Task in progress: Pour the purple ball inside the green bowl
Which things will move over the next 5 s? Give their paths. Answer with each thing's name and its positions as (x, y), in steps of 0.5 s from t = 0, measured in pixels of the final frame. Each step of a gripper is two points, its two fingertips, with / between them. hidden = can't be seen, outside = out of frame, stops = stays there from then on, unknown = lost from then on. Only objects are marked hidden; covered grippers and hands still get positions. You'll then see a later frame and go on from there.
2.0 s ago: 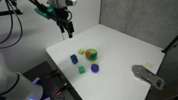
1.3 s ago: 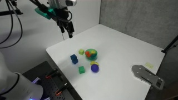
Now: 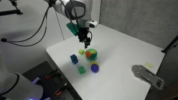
purple ball: (95, 68) (95, 68) (95, 68) (95, 68) (95, 68) (95, 68) (95, 68) (96, 66) (93, 58) (91, 52) (91, 51)
gripper: (85, 48)/(81, 42) (90, 58)/(87, 51) (92, 60)/(88, 55) (96, 61)/(91, 56) (97, 65)/(91, 60) (98, 69)/(92, 64) (98, 70)/(93, 65) (99, 68)/(95, 64) (97, 59)/(93, 55) (91, 51)/(87, 48) (92, 49)/(88, 46)

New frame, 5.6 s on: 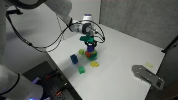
gripper: (94, 49)/(89, 48) (94, 49)/(89, 49) (95, 49)/(89, 49) (93, 50)/(88, 51) (93, 51)/(88, 51) (95, 50)/(88, 51) (95, 48)/(88, 49) (96, 46)/(88, 47) (96, 43)/(88, 43) (96, 42)/(88, 41) (95, 43)/(87, 40)

